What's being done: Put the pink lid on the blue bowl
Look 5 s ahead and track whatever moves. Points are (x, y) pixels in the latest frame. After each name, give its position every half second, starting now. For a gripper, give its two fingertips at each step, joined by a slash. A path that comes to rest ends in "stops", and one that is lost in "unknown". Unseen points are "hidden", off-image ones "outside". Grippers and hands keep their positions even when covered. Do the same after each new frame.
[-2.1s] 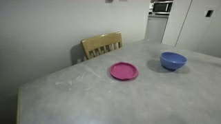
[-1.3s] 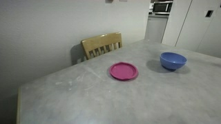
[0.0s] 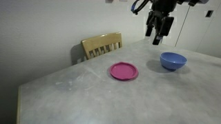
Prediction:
gripper: (147, 36)/(155, 43) (146, 36)/(153, 44) (136, 44)/(142, 52) (129, 58)/(135, 66) (128, 69)/(135, 77) (127, 70)/(133, 78) (127, 74)/(132, 82) (124, 75)/(128, 83) (120, 73)/(123, 81) (120, 71)/(120, 80) (117, 68)/(114, 78)

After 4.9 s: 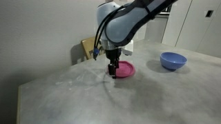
pink lid: (121, 69) (121, 69) (121, 69) (120, 68) (120, 69) (122, 68) (130, 60) (137, 51) (146, 43) (155, 41) (173, 45)
gripper: (117, 69)/(115, 78) (118, 69)/(114, 78) (118, 72)/(114, 80) (116, 75)/(114, 77) (115, 75)/(114, 76) (116, 72)/(116, 73) (123, 64)/(122, 66) (129, 56)/(128, 57) (139, 47)/(139, 49) (151, 44)/(151, 46) (170, 47)/(170, 49)

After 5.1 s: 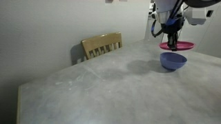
pink lid: (177, 46) (176, 49) (175, 52) (174, 54) (175, 53) (174, 52) (175, 55) (177, 56) (180, 56) (178, 56) (176, 55)
gripper: (174, 49)/(174, 50) (174, 52)/(174, 54) (171, 60)/(171, 61) (172, 59)/(171, 61) (173, 57)/(172, 58) (170, 56)/(170, 57) (171, 59)/(170, 61) (175, 59)/(174, 61) (176, 59)/(176, 61) (175, 58)/(175, 60) (174, 60)/(173, 61)

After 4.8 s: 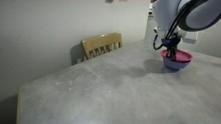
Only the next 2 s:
gripper: (174, 59)/(173, 61) (174, 60)/(174, 61) (174, 59)/(173, 63) (171, 54)/(169, 63) (160, 54)/(162, 63)

